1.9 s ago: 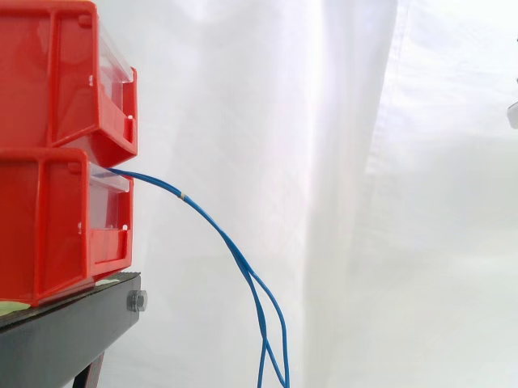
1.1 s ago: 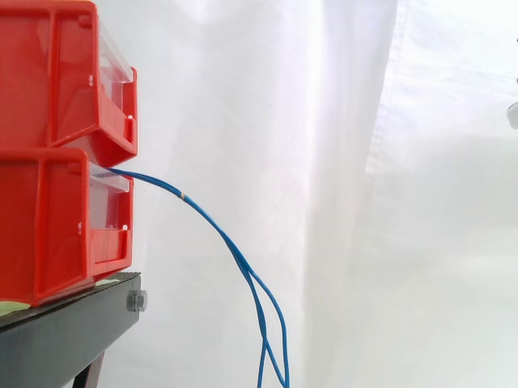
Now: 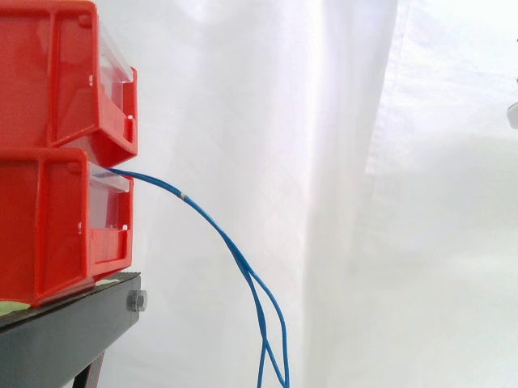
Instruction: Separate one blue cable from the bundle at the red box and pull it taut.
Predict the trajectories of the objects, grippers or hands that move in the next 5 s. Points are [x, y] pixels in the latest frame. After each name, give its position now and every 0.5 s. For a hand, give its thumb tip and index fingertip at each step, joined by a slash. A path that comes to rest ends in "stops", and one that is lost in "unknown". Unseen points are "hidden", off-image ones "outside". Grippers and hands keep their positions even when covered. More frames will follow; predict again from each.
five-fingered robot hand: outside outside outside outside [495, 34]/[402, 131] [462, 57]/[369, 146] [426, 78]/[339, 161] [398, 89]/[309, 185] [376, 91]/[279, 203] [357, 108]/[259, 215] [312, 157]/[212, 259]

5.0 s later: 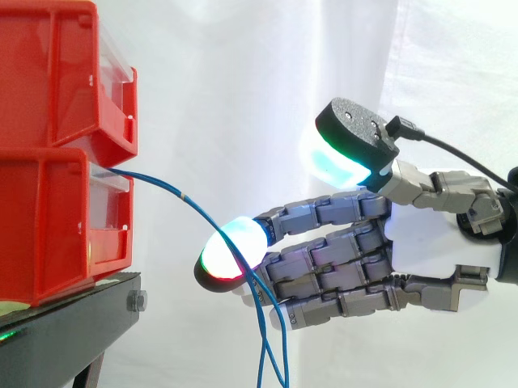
blue cable bundle: [235, 252] [235, 252] [235, 252] [235, 252] [235, 252] [235, 252] [240, 251] [253, 247] [265, 244] [252, 248] [247, 252]
five-fingered robot hand: [312, 157]/[212, 259] [303, 180]/[195, 288] [285, 190]/[175, 293] [269, 196]/[162, 288] [259, 204]/[159, 282] [258, 213]/[171, 277] [255, 211]/[178, 265] [249, 192]/[178, 243] [244, 172]/[178, 221] [241, 188]/[180, 236] [239, 194]/[182, 242]

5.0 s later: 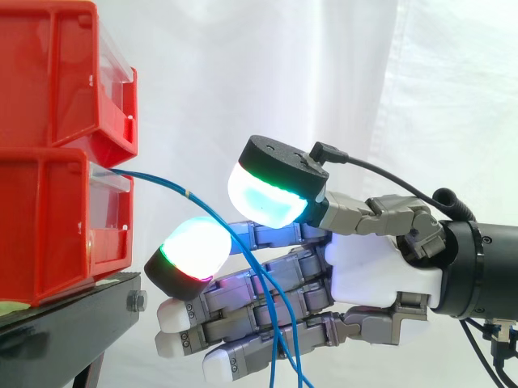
blue cable bundle: [247, 252] [245, 252] [253, 250] [244, 252] [241, 253] [241, 254] [245, 251] [256, 246] [257, 246] [249, 247] [256, 246]
five-fingered robot hand: [239, 194]/[182, 242] [237, 189]/[188, 236] [235, 185]/[193, 228] [230, 201]/[190, 244] [222, 200]/[179, 249] [216, 189]/[171, 239] [208, 181]/[168, 224] [203, 172]/[167, 212] [203, 170]/[169, 212] [202, 185]/[171, 217] [206, 168]/[173, 215]

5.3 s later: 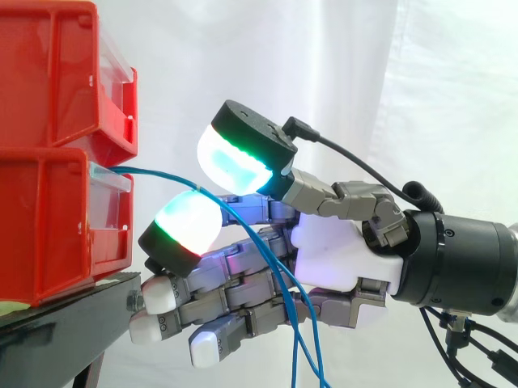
five-fingered robot hand: [208, 158]/[175, 213] [208, 179]/[178, 215] [219, 173]/[177, 213] [206, 162]/[177, 208] [209, 179]/[174, 211] [217, 195]/[175, 211] [226, 209]/[177, 210] [226, 210]/[182, 216] [224, 208]/[187, 223] [222, 206]/[192, 231] [236, 206]/[207, 224]

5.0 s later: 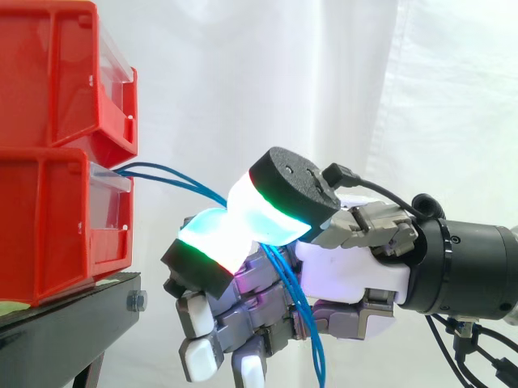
blue cable bundle: [266, 246] [273, 247] [273, 245] [271, 245] [276, 244] [284, 241] [284, 241] [280, 244] [277, 246] stops
five-fingered robot hand: [236, 206]/[207, 224] [217, 171]/[206, 217] [221, 180]/[207, 221] [225, 188]/[208, 222] [238, 206]/[212, 218] [234, 181]/[215, 212] [226, 163]/[215, 212] [227, 174]/[216, 216] [229, 184]/[216, 219] [239, 199]/[216, 218] [251, 219]/[209, 220]

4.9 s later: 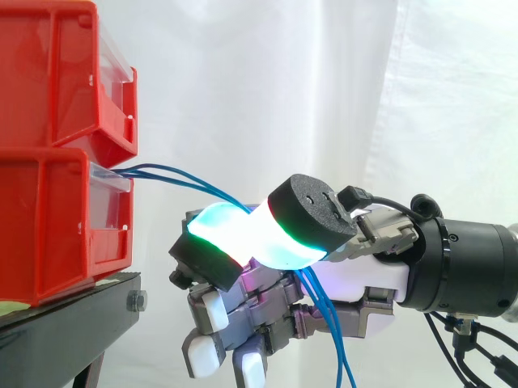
blue cable bundle: [282, 246] [253, 252] [250, 255] [248, 255] [248, 255] [248, 255] [247, 256] [253, 252] [253, 252] [255, 252] [261, 249]
five-fingered robot hand: [254, 232]/[217, 216] [240, 181]/[183, 235] [226, 189]/[181, 240] [231, 196]/[183, 247] [238, 211]/[192, 261] [231, 195]/[194, 258] [229, 230]/[197, 255] [236, 194]/[193, 242] [241, 225]/[193, 240] [241, 234]/[193, 237] [226, 169]/[195, 232]

